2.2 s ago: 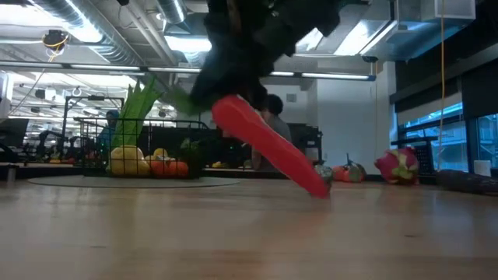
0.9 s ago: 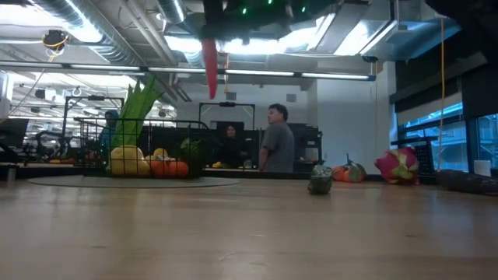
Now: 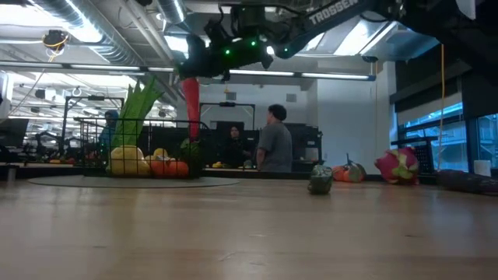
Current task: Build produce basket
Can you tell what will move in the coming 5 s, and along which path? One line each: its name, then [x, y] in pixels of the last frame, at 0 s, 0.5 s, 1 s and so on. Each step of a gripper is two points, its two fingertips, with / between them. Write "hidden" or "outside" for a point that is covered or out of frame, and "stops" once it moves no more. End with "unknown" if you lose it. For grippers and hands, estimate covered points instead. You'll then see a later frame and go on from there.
red-orange carrot: [191, 105] [188, 131] [188, 133] [187, 135] [184, 138] [181, 141] stops
robot's left gripper: [151, 1]/outside [151, 2]/[154, 1] [151, 2]/[154, 1] [151, 2]/[154, 1] [151, 2]/[154, 1] [144, 10]/[147, 8] [141, 13]/[143, 10] [136, 14]/[138, 9] [134, 14]/[136, 8] [131, 14]/[133, 7] [143, 11]/[145, 5]
robot's right gripper: [180, 71]/[180, 71] [173, 100]/[173, 100] [174, 107]/[174, 107] [173, 107]/[175, 107] [175, 100]/[181, 101] [189, 66]/[194, 67] [227, 20]/[231, 25] [282, 3]/[285, 10] [291, 19]/[302, 27] [307, 64]/[322, 67] [319, 72]/[331, 74]

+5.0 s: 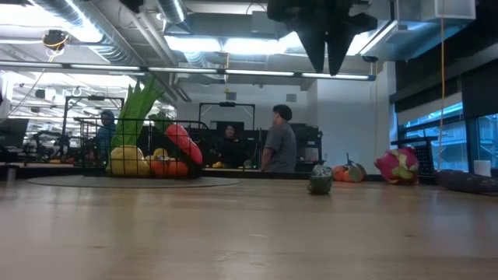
robot's left gripper: [143, 11]/[145, 5] [197, 34]/[203, 27] [273, 73]/[282, 65] [299, 139]/[310, 132] [305, 135]/[314, 129] [304, 139]/[311, 133] [309, 152]/[317, 146] [312, 162]/[320, 157] stops
robot's right gripper: [319, 72]/[331, 74] [338, 13]/[347, 21] outside outside stops

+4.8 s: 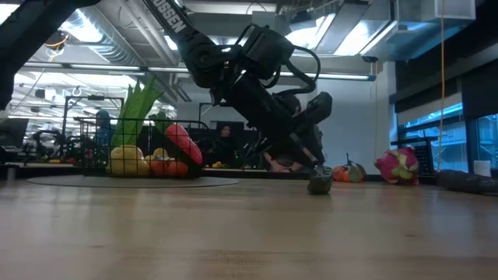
robot's left gripper: [313, 161]/[321, 156] [314, 160]/[322, 156] [317, 158]/[319, 157] [319, 159]/[319, 159] [314, 155]/[314, 155] [317, 133]/[322, 126] [320, 130]/[325, 118] [306, 135]/[312, 124] [291, 121]/[298, 111] [288, 122]/[297, 108] [294, 150]/[310, 135]

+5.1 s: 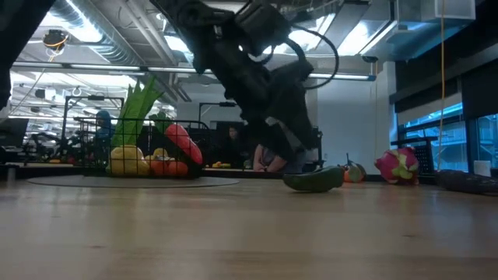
dark green cucumber: [314, 180] [314, 180] [318, 180] [310, 170] [301, 160] [280, 108] [228, 65] [186, 55] [164, 83] [155, 107] [153, 124]
robot's left gripper: [296, 157]/[311, 143] [299, 162]/[315, 153] [305, 185]/[322, 179] [301, 185]/[311, 184] [296, 173]/[300, 172] [269, 111]/[273, 109] [222, 55]/[226, 52] [180, 54]/[184, 54] [161, 83]/[165, 84] [150, 105]/[154, 107] [150, 123]/[154, 124]

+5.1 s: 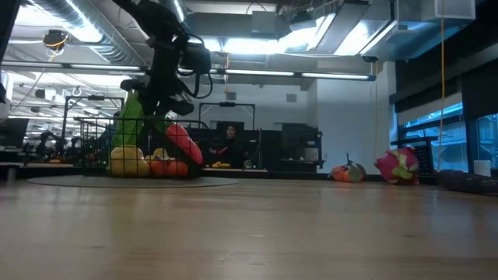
robot's left gripper: [151, 124]/[154, 126] [150, 127]/[154, 129] [148, 126]/[153, 129] [145, 126]/[151, 130] [145, 125]/[150, 128] [160, 98]/[166, 99] [174, 62]/[181, 59] [166, 33]/[171, 27] [161, 19]/[164, 13] [166, 29]/[170, 24] [167, 35]/[172, 31]
robot's right gripper: outside outside outside outside outside outside outside [372, 23]/[381, 28] [392, 86]/[406, 86] [387, 134]/[401, 133] [380, 157]/[394, 158]

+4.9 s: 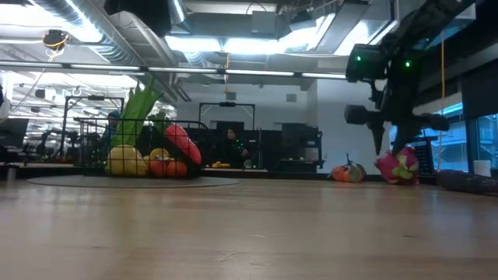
pink dragon fruit: [398, 166] [398, 166] [398, 166] [398, 167] [373, 167] [310, 108] [251, 52] [240, 48] [212, 78] [188, 98] [182, 110]
robot's left gripper: [167, 34]/[171, 30] [167, 37]/[172, 33] [167, 37]/[172, 33] [167, 37]/[172, 33] [167, 37]/[172, 33] [167, 37]/[172, 33] [165, 30]/[169, 26] [159, 17]/[163, 13] stops
robot's right gripper: [377, 154]/[390, 155] [385, 162]/[398, 164] [388, 179]/[401, 179] [386, 179]/[387, 179] [353, 176]/[353, 176] [286, 105]/[286, 105] [252, 10]/[252, 10] [231, 4]/[231, 4] [211, 47]/[211, 47] [183, 68]/[183, 68] [179, 87]/[179, 87]

